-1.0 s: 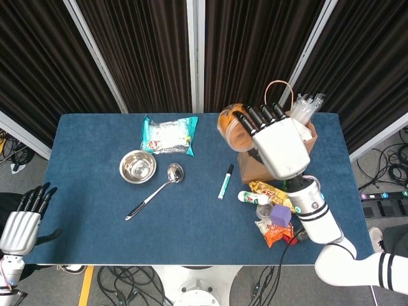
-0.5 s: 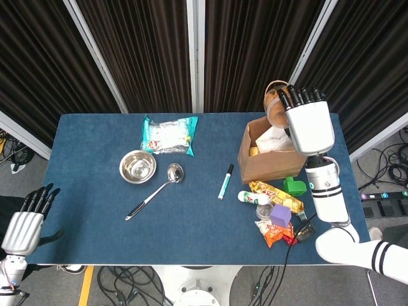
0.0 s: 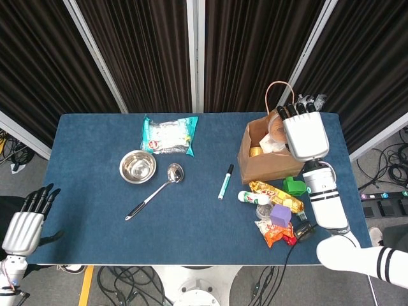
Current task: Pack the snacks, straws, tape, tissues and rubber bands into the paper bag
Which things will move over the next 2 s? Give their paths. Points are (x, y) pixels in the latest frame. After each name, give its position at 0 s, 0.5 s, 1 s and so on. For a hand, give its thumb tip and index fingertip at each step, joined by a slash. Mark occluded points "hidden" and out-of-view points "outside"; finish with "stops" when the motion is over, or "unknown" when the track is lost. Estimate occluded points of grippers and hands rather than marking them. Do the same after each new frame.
clear jar of rubber bands: (280, 127) (271, 135) (262, 136) stops
right hand: (286, 144)/(279, 107) (286, 149)/(277, 109) (282, 143)/(278, 106) (276, 166)/(270, 118) (294, 218)/(285, 176)

